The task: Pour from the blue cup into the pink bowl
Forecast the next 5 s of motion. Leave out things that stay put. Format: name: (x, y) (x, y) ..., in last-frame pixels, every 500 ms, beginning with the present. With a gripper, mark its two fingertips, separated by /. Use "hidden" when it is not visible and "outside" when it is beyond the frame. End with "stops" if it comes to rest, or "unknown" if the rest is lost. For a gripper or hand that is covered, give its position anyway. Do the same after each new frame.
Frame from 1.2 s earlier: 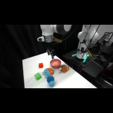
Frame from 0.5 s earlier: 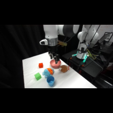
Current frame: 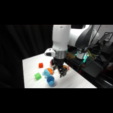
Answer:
blue plastic cup: (51, 81) (51, 81) (51, 81) (51, 81) (52, 81) (52, 75) (51, 63) (52, 56) (55, 55) (57, 54) (57, 54)
gripper: (54, 70)/(61, 77) (52, 76)/(59, 84) (51, 81)/(57, 89) (52, 81)/(56, 88) (54, 84)/(54, 85) (54, 80)/(54, 80) (51, 65)/(52, 65) (53, 57)/(53, 57) (57, 55)/(57, 55) (58, 54)/(58, 54) (59, 54)/(59, 53)

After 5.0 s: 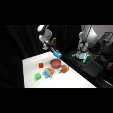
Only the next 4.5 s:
blue plastic cup: (57, 54) (55, 55) (55, 58) (56, 67) (52, 73) (51, 80) (52, 83) (51, 82) stops
gripper: (59, 54)/(59, 53) (56, 55)/(57, 55) (57, 59)/(57, 59) (59, 69)/(59, 69) (53, 76)/(53, 76) (53, 83)/(53, 84) (53, 86)/(54, 87) (53, 85)/(53, 86) (51, 82)/(53, 86) (48, 73)/(51, 81)

